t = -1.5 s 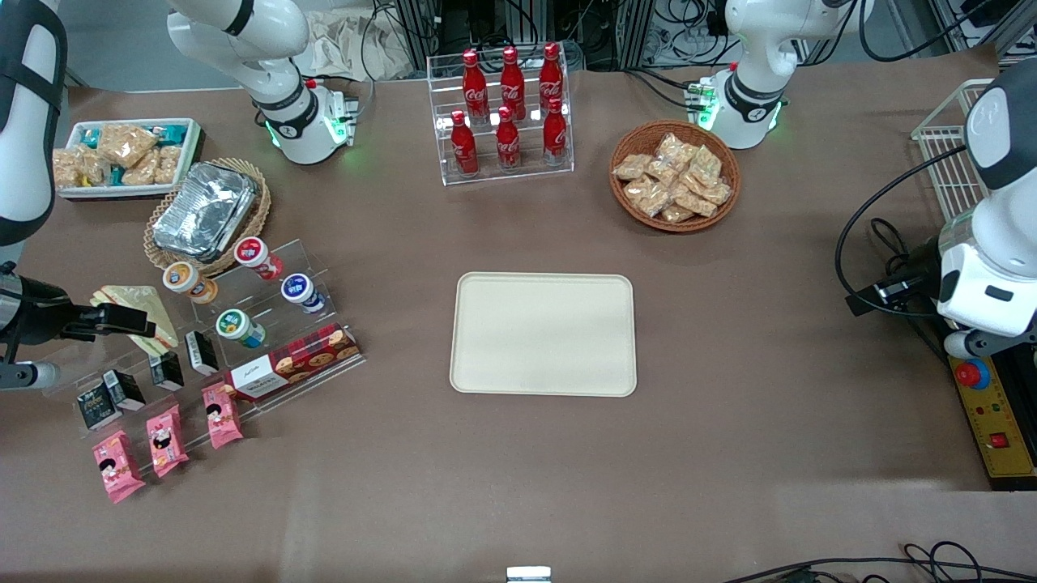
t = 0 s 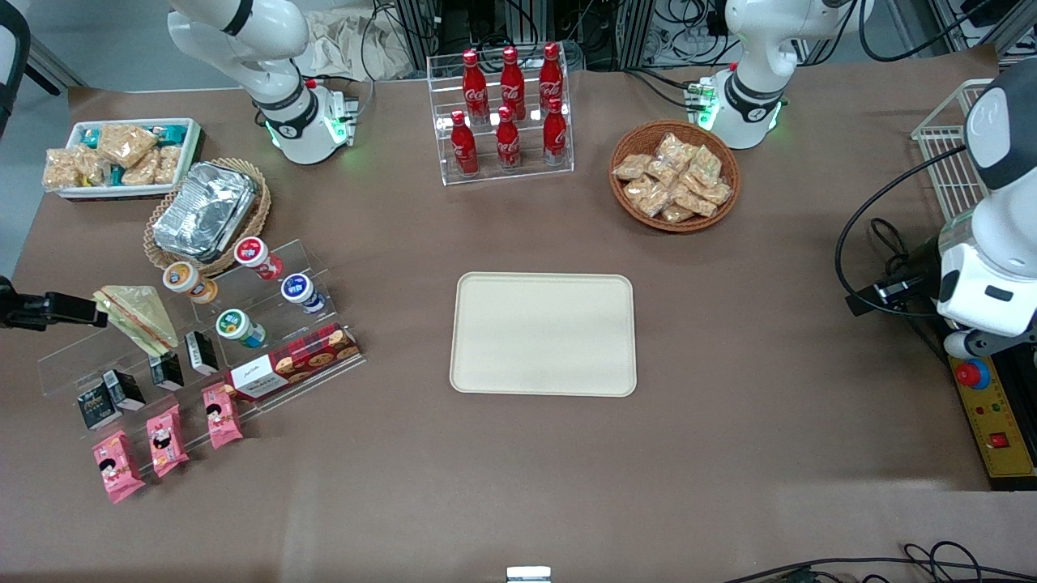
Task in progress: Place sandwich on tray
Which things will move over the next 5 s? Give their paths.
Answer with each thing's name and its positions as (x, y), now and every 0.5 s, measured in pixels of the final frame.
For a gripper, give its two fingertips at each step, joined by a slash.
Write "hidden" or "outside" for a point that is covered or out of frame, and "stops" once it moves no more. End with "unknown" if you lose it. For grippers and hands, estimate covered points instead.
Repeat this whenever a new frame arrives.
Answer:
wrapped triangular sandwich: (139, 317) (139, 317) (139, 317) (139, 317) (139, 317) (139, 317) (115, 320) (153, 315) (292, 316) (390, 341) (488, 366)
left gripper: (107, 319)/(99, 306) (108, 310)/(100, 297) (112, 300)/(104, 289) (127, 294)/(118, 282) (137, 295)/(127, 283) (141, 302)/(133, 290) (113, 306)/(105, 293) (139, 299)/(136, 285) (266, 300)/(271, 285) (369, 333)/(377, 319) (473, 366)/(482, 353)

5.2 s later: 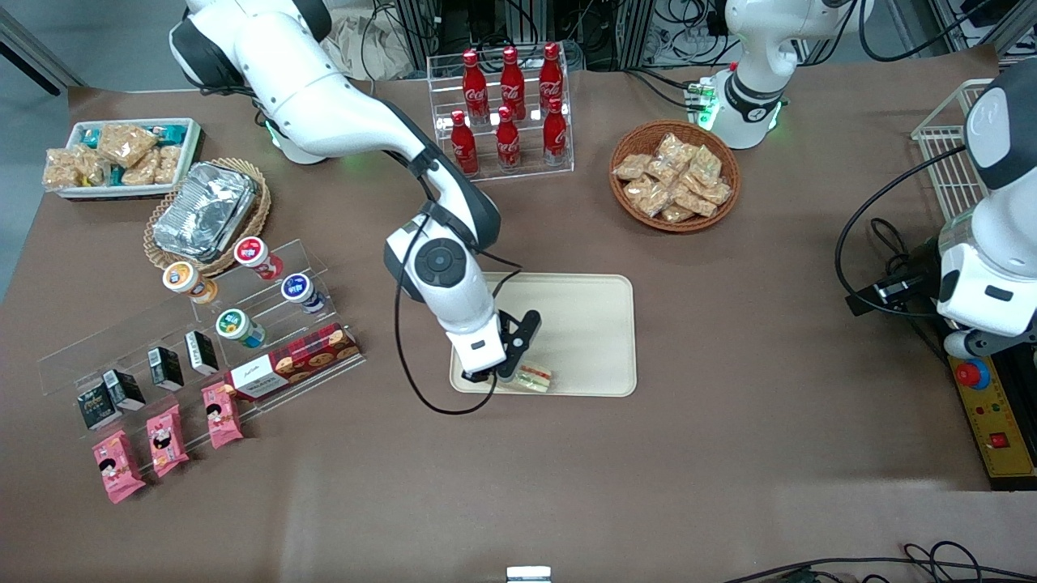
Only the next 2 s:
left gripper: (509, 377)/(518, 364) (525, 365)/(534, 351) (526, 367)/(538, 351) (457, 361)/(467, 342) (379, 351)/(387, 332)

